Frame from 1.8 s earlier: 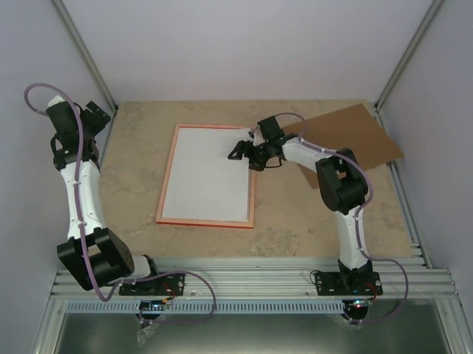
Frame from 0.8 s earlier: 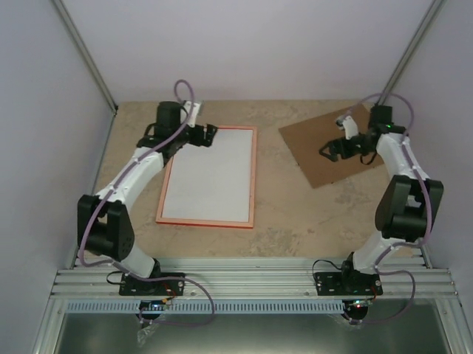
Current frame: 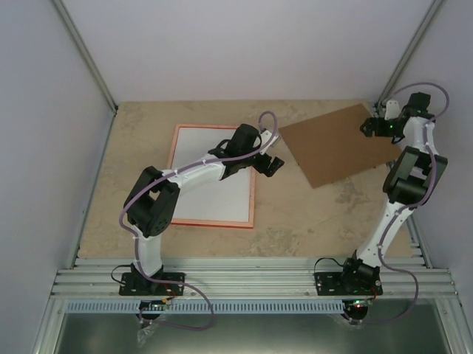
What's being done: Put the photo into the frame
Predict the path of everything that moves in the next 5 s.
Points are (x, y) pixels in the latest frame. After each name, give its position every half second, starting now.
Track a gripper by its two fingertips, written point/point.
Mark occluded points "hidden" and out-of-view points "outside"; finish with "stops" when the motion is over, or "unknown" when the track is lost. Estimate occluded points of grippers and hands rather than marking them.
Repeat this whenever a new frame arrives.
orange-edged picture frame: (210, 175) (210, 175) (210, 175) (206, 175) (194, 177) (189, 177) (186, 177) (183, 176) stops
white photo sheet: (210, 175) (210, 175) (210, 175) (206, 175) (194, 176) (189, 177) (186, 177) (183, 176) stops
brown backing board: (339, 144) (339, 144) (335, 147) (317, 170) (308, 183) (307, 182) (305, 181) (305, 173) (307, 166) (315, 159) (324, 146)
robot's left gripper: (265, 148)/(283, 163) (261, 146)/(279, 161) (259, 148)/(277, 162) (261, 165)/(281, 167) (245, 175)/(266, 171) (244, 178)/(264, 174) (249, 173)/(267, 169) (240, 164)/(259, 160) (250, 165)/(267, 161) (252, 166)/(270, 164) (246, 120)/(265, 120)
robot's right gripper: (361, 128)/(382, 128) (341, 121)/(361, 120) (323, 138)/(338, 137) (301, 161)/(314, 163) (302, 170)/(314, 174) (346, 164)/(365, 166) (343, 163)/(353, 166) (346, 154)/(349, 156) (336, 152)/(334, 159) (344, 154)/(348, 159) (359, 121)/(367, 120)

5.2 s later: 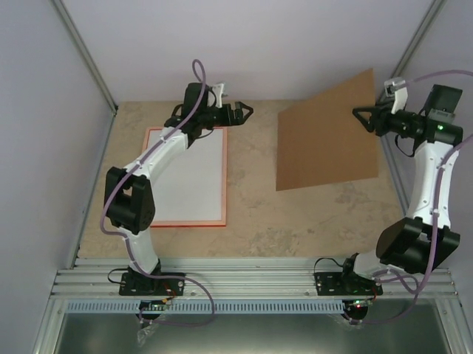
brown backing board: (330, 136) (288, 139) (273, 148) (260, 159) (249, 171) (249, 171) (250, 172) (253, 172) (266, 162) (282, 149) (286, 142)
robot's left gripper: (234, 113)/(253, 111) (212, 125)/(222, 111) (211, 140)/(214, 118) (216, 153)/(217, 144) (215, 156)/(215, 156) (212, 162)/(212, 162) (213, 163)/(213, 163) (216, 165)/(216, 164) (212, 167)/(213, 164) (142, 153)/(159, 144) (126, 176)/(144, 168)
robot's right gripper: (354, 111)/(363, 107) (304, 117)/(313, 104) (268, 128)/(275, 114) (251, 179)/(256, 140) (273, 179)/(284, 147) (307, 176)/(317, 177) (298, 180)/(303, 189) (291, 177)/(292, 184) (289, 161)/(289, 161) (308, 140)/(309, 140) (314, 145)/(315, 145)

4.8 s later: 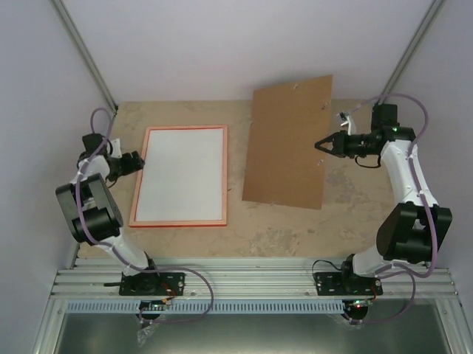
orange-edged picture frame: (182, 176) (189, 175) (220, 173) (225, 173) stops
white photo sheet: (182, 176) (189, 175) (220, 173) (225, 173) stops
brown backing board: (288, 142) (281, 141) (271, 131) (253, 82) (242, 98) (242, 114) (240, 129) (240, 134) (239, 139) (240, 137) (238, 144)
robot's left gripper: (124, 170)/(144, 162) (143, 174)/(158, 169) (177, 171)/(191, 171) (162, 137)/(179, 140) (159, 127)/(175, 129) (155, 129)/(172, 131) (197, 127)/(212, 149) (231, 160)/(238, 188) (232, 168)/(236, 196) (218, 165)/(221, 193) (205, 161)/(216, 189)
robot's right gripper: (316, 145)/(316, 145) (314, 143)/(314, 143) (308, 138)/(308, 138) (299, 108)/(299, 107) (286, 120)/(286, 119) (279, 128)/(279, 128) (277, 133)/(276, 133) (276, 139)/(276, 140) (275, 140)/(275, 141) (274, 140)/(274, 141) (270, 147)/(270, 147)

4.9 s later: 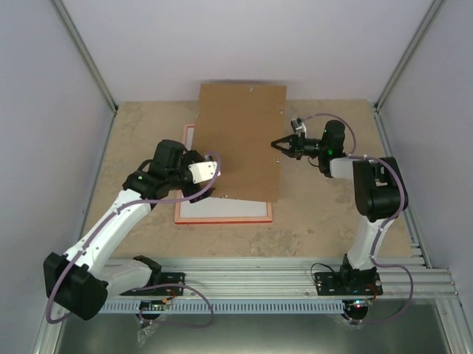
brown backing board: (239, 142) (232, 155) (228, 164) (227, 165) (225, 167) (223, 170) (222, 174) stops
robot's left gripper: (205, 161)/(214, 189) (179, 150)/(202, 165) (169, 152)/(192, 158) (156, 157)/(181, 159) (155, 159)/(178, 160) (154, 159)/(178, 159) (154, 159)/(177, 159) (154, 159)/(178, 160) (154, 159)/(178, 159) (156, 159)/(178, 160) (162, 172)/(180, 171)
robot's right gripper: (272, 145)/(272, 145) (261, 158)/(261, 159) (260, 162)/(260, 162) (259, 164)/(259, 164) (255, 164)/(255, 165) (253, 166)/(254, 167) (254, 167)/(254, 168) (249, 166)/(258, 173) (257, 162)/(269, 163) (264, 163)/(272, 162) (260, 172)/(267, 170)

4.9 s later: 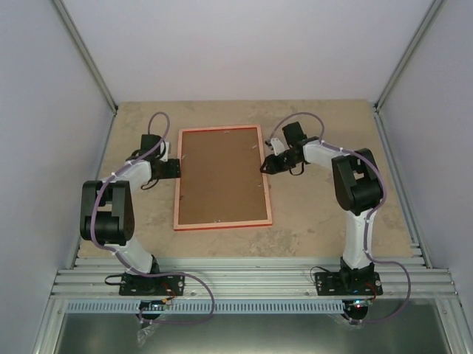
orange-edged picture frame: (222, 177) (222, 177) (222, 177) (222, 177) (222, 177) (223, 177) (224, 178) (228, 177) (232, 177) stops
brown backing board: (222, 176) (222, 176) (222, 176) (222, 176) (222, 176) (223, 176) (224, 177) (228, 177) (232, 176) stops
robot's left gripper: (161, 171)/(179, 170) (168, 164)/(189, 167) (200, 183)/(212, 203) (210, 201)/(218, 221) (204, 196)/(213, 214) (210, 196)/(219, 215) (217, 202)/(226, 221) (214, 199)/(219, 220) (201, 183)/(210, 208) (191, 175)/(210, 194) (174, 179)/(190, 184)
robot's right gripper: (261, 171)/(267, 170) (258, 170)/(268, 163) (244, 182)/(246, 177) (246, 191)/(249, 187) (253, 196)/(256, 193) (257, 197)/(259, 193) (258, 197)/(261, 193) (262, 196)/(264, 193) (268, 195)/(271, 192) (257, 192)/(259, 188) (241, 191)/(242, 188)

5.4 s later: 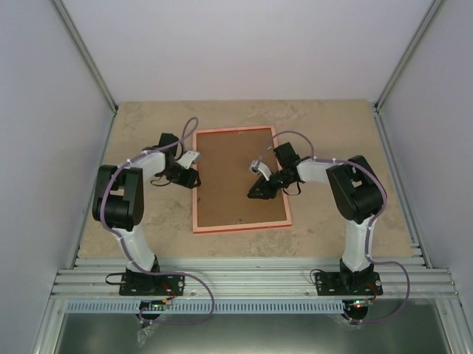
orange-edged picture frame: (239, 178) (256, 186) (257, 186) (256, 186) (256, 186) (256, 186) (256, 186) (256, 186) (257, 187) (258, 188) (261, 190)
brown backing board: (239, 178) (256, 186) (257, 186) (256, 186) (256, 186) (256, 186) (256, 186) (256, 186) (257, 187) (258, 188) (261, 190)
robot's left gripper: (191, 182)/(200, 184) (210, 181)/(219, 186) (205, 188)/(212, 188) (208, 192)/(212, 192) (208, 191)/(211, 191) (208, 191)/(210, 191) (208, 191)/(211, 191) (209, 191)/(210, 191) (209, 191)/(210, 191) (210, 190)/(211, 190) (210, 190)/(215, 191)
robot's right gripper: (249, 197)/(251, 193) (262, 207)/(264, 200) (223, 199)/(222, 189) (214, 205)/(214, 196) (212, 201)/(213, 195) (221, 203)/(221, 196) (217, 202)/(217, 195) (214, 203)/(214, 197) (213, 203)/(213, 202) (214, 201)/(214, 199) (237, 177)/(241, 167)

